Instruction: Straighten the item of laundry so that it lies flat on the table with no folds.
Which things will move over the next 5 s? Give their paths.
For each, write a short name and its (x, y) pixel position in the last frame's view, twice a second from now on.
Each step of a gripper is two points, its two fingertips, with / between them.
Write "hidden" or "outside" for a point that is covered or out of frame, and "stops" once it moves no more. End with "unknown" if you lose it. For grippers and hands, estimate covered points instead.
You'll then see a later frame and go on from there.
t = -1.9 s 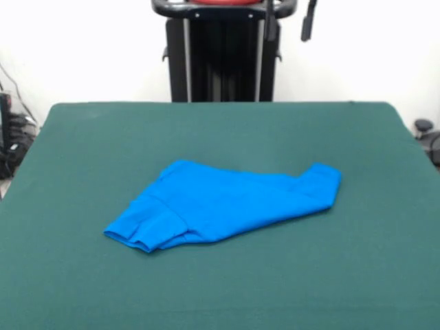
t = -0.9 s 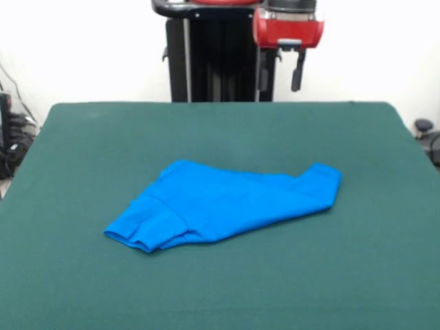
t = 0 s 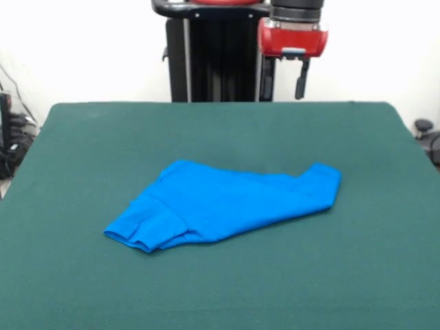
gripper: (294, 98)/(270, 97) (298, 99)/(274, 97) (330, 48)/(306, 45) (275, 31)/(251, 27) (264, 42)/(241, 38) (257, 57)/(236, 54) (257, 64)/(236, 64) (253, 68)/(233, 69) (249, 72)/(229, 74) (245, 68)/(225, 71) (242, 73)/(222, 78)

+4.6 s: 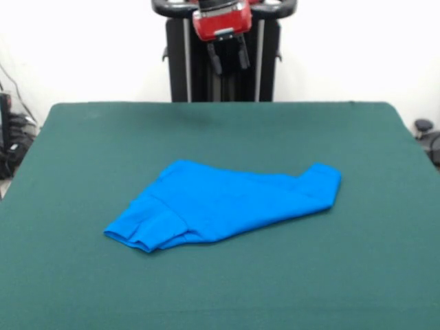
gripper: (246, 67)/(226, 71) (239, 80)/(218, 84) (223, 94)/(203, 98) (211, 98)/(191, 103) (211, 112)/(190, 117) (220, 125)/(200, 130) (215, 128)/(196, 133) (208, 124)/(188, 130) (204, 126)/(185, 132) (201, 131)/(181, 137) (192, 133)/(170, 139)

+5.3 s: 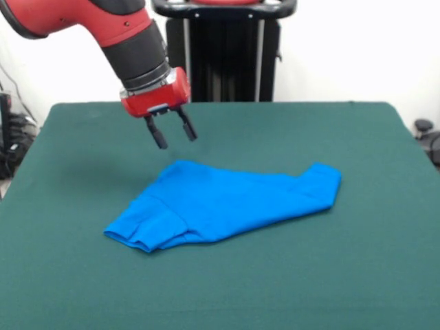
gripper: (193, 140)/(171, 146) (201, 150)/(180, 156) (210, 160)/(190, 166) (208, 167)/(189, 173) (205, 170)/(185, 176) (200, 173)/(180, 179) (200, 173)/(180, 179) (200, 174)/(180, 181) (200, 175)/(180, 181) (191, 183)/(191, 183) (189, 185)/(189, 185)

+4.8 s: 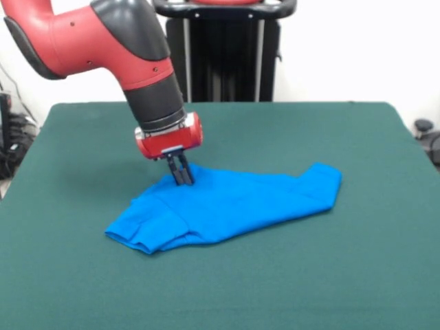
gripper: (190, 184)/(190, 184) (187, 182)/(187, 182) (193, 165)/(193, 165) (221, 154)/(221, 154) (210, 166)/(210, 166) (182, 184)/(161, 185) (187, 184)/(165, 185) (199, 178)/(178, 180) (203, 172)/(181, 175) stops

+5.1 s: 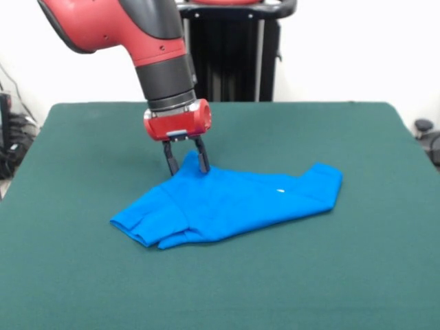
blue shirt: (221, 200) (221, 200) (222, 199) (224, 199) (224, 199) (227, 197) (240, 183) (260, 161) (264, 153) (263, 153) (274, 140)
gripper: (205, 172)/(183, 174) (205, 172)/(183, 174) (207, 171)/(185, 174) (199, 172)/(199, 172) (200, 172)/(200, 172) (204, 166)/(204, 166) (244, 145)/(244, 145) (302, 119)/(302, 119) (307, 104)/(307, 104) (298, 99)/(298, 99) (300, 83)/(300, 83)

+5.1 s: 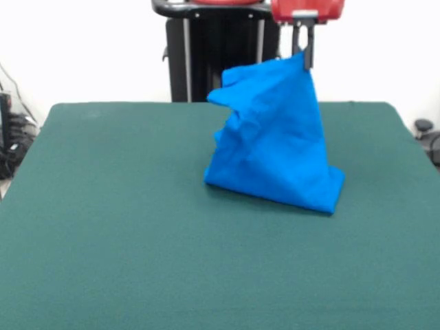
blue shirt: (276, 137) (287, 107) (289, 97) (287, 96) (286, 96) (286, 89) (286, 76) (283, 70) (283, 67) (279, 66) (276, 68)
gripper: (302, 72)/(302, 72) (322, 30)/(322, 30) (325, 12)/(325, 12) (321, 11)/(321, 11) (320, 11)/(320, 11) outside outside outside outside outside outside

